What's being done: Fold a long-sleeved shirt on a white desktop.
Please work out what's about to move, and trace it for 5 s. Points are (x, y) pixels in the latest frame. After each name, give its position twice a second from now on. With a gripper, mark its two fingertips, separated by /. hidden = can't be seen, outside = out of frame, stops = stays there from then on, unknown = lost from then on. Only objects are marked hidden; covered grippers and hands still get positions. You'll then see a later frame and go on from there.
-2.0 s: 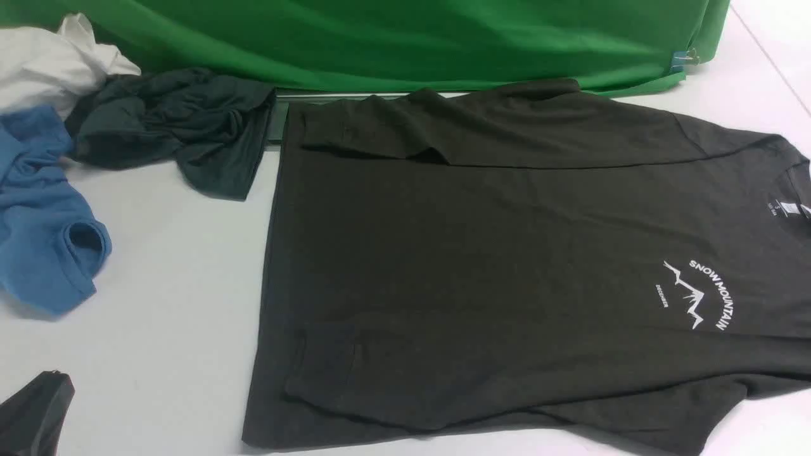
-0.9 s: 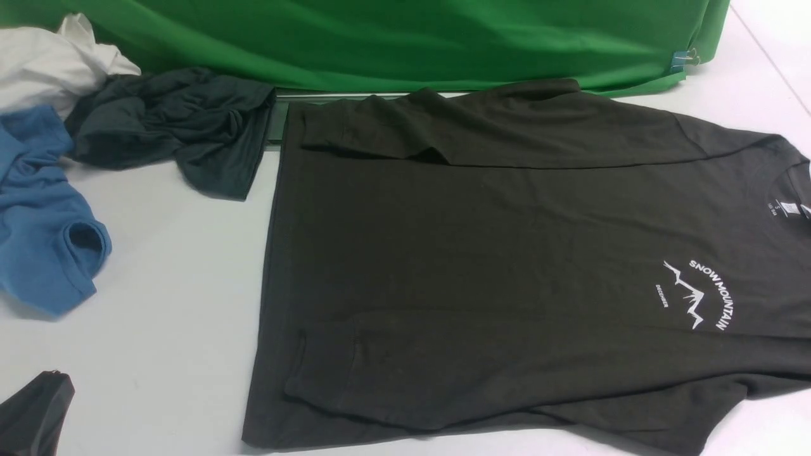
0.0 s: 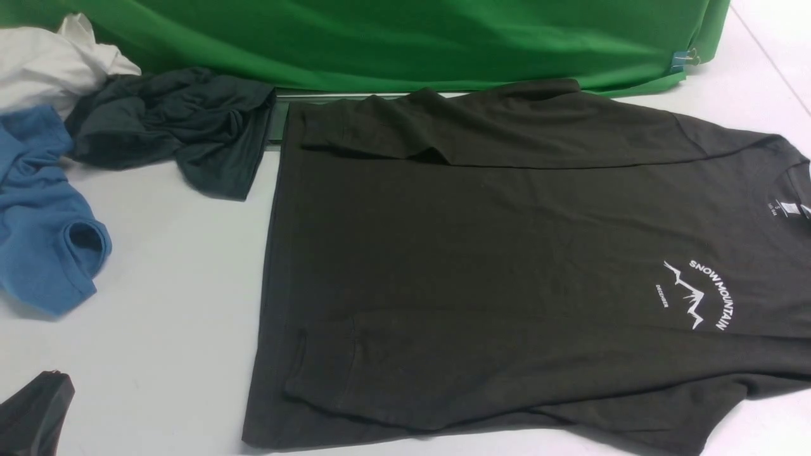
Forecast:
robot's left gripper: (54, 387)/(57, 388) (25, 348)/(28, 348) outside outside (278, 262)/(281, 263) (327, 309)/(330, 311) (289, 304)/(320, 317) (298, 327)/(339, 343) (323, 339)/(341, 347) (322, 325)/(325, 326) (333, 211)/(335, 212)
robot's right gripper: outside outside outside outside (793, 214)/outside (750, 246)/(778, 240) stops

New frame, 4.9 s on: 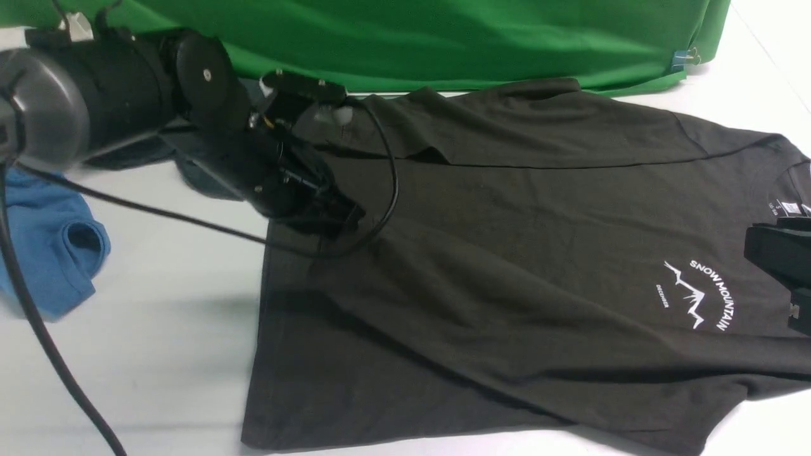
robot's left gripper: (330, 229)/(333, 230) (338, 145)/(341, 146) (346, 140)/(349, 141) (343, 102)/(346, 104) (341, 117)/(357, 124) (265, 111)/(326, 103) (291, 138)/(336, 115) (308, 149)/(344, 129) (303, 147)/(338, 126) (310, 143)/(338, 124) (322, 120)/(325, 118)
robot's right gripper: (750, 242)/(778, 236) (750, 243)/(778, 235) (750, 243)/(778, 235) (750, 243)/(778, 235) (750, 243)/(778, 235) (756, 172)/(786, 164) (660, 128)/(712, 121) (657, 103)/(710, 95) stops

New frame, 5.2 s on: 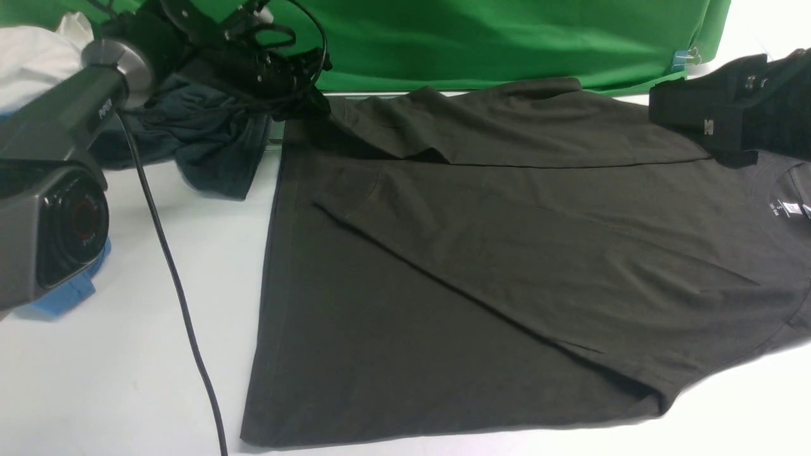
dark grey long-sleeved shirt: (513, 257) (513, 257) (513, 258) (513, 259) (513, 260) (513, 260) (513, 260) (513, 260) (513, 260) (508, 265) (502, 270)
robot's left gripper: (323, 110)/(326, 108) (309, 97)/(312, 96) (335, 97)/(339, 96) (318, 118)/(322, 118) (330, 191)/(336, 191) (294, 234)/(346, 244) (222, 354)/(295, 360) (232, 454)/(298, 441) (261, 447)/(282, 444) (218, 408)/(222, 407) (161, 383)/(165, 382)
robot's right gripper: (657, 100)/(710, 92) (688, 60)/(746, 47) (706, 88)/(765, 72) (714, 88)/(775, 71) (715, 87)/(776, 71) (714, 85)/(776, 73) (714, 78)/(776, 65) (700, 82)/(761, 70) (700, 107)/(760, 92) (716, 202)/(773, 180) (712, 308)/(743, 262)

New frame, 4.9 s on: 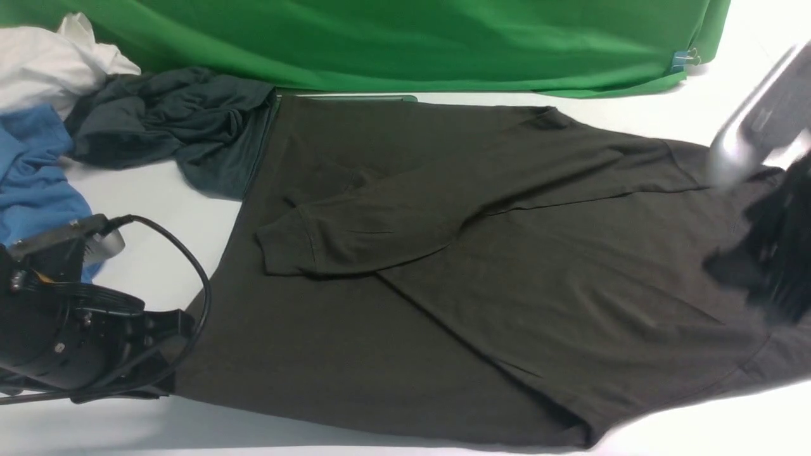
dark grey long-sleeved shirt: (502, 270) (502, 270) (502, 270) (502, 270) (502, 270) (503, 268) (504, 266) (503, 240) (502, 206) (504, 196) (507, 196)
robot's left gripper: (161, 383)/(165, 382) (162, 381)/(166, 380) (162, 376)/(166, 375) (162, 376)/(166, 375) (162, 371)/(166, 370) (161, 361)/(165, 360) (135, 343)/(140, 343) (178, 260)/(182, 259) (228, 85)/(231, 84) (248, 100)/(277, 93) (213, 43)/(263, 44)
robot's right gripper: (715, 265)/(754, 221) (758, 357)/(763, 302) (759, 394)/(760, 342) (745, 398)/(743, 347) (743, 417)/(739, 366) (743, 400)/(742, 390) (782, 372)/(783, 368) (747, 301)/(748, 297) (703, 154)/(704, 151) (651, 137)/(693, 114) (564, 131)/(568, 128)

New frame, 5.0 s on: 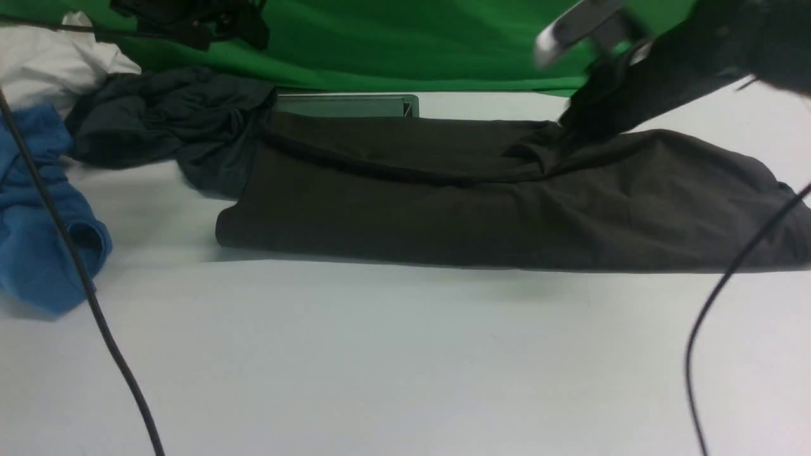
robot's left gripper: (213, 43)/(263, 44) (259, 152)/(261, 152) (268, 177)/(269, 177) (272, 171)/(273, 171) (276, 162)/(277, 162) (277, 149)/(279, 148) (208, 144)/(250, 139) (213, 257)/(253, 226) (232, 247)/(264, 213) (244, 242)/(251, 237) (246, 242)/(248, 240)
robot's right gripper: (564, 131)/(568, 128) (519, 172)/(521, 171) (541, 107)/(543, 106) (560, 55)/(565, 54) (465, 149)/(467, 149) (526, 18)/(528, 17) (630, 20)/(659, 17) (785, 147)/outside (749, 209)/(802, 235) outside (782, 242)/outside

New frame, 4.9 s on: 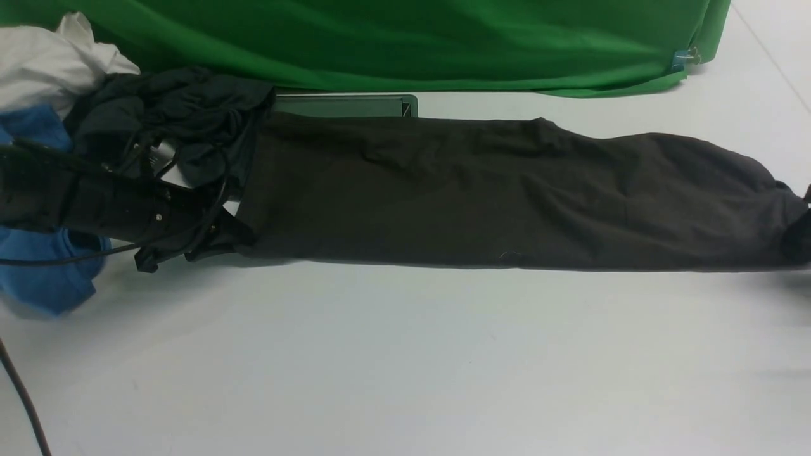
dark grey long-sleeved shirt: (509, 196) (506, 206) (499, 261) (492, 315) (492, 315) (492, 315) (492, 316) (493, 317) (481, 316) (506, 311) (583, 316)
robot's left gripper: (246, 242)/(249, 240) (234, 246)/(237, 244) (204, 377)/(208, 375) (165, 394)/(181, 384) (130, 342)/(196, 312) (143, 372)/(217, 364) (156, 403)/(223, 393) (192, 409)/(224, 404) (149, 343)/(165, 341) (187, 235)/(199, 230) (563, 158)/(576, 157)
robot's right gripper: (786, 240)/outside (792, 258)/(797, 261) outside outside outside (628, 201)/(681, 191) (627, 197)/(681, 187) (626, 196)/(680, 187) (618, 183)/(652, 179) (678, 80)/(681, 79) outside

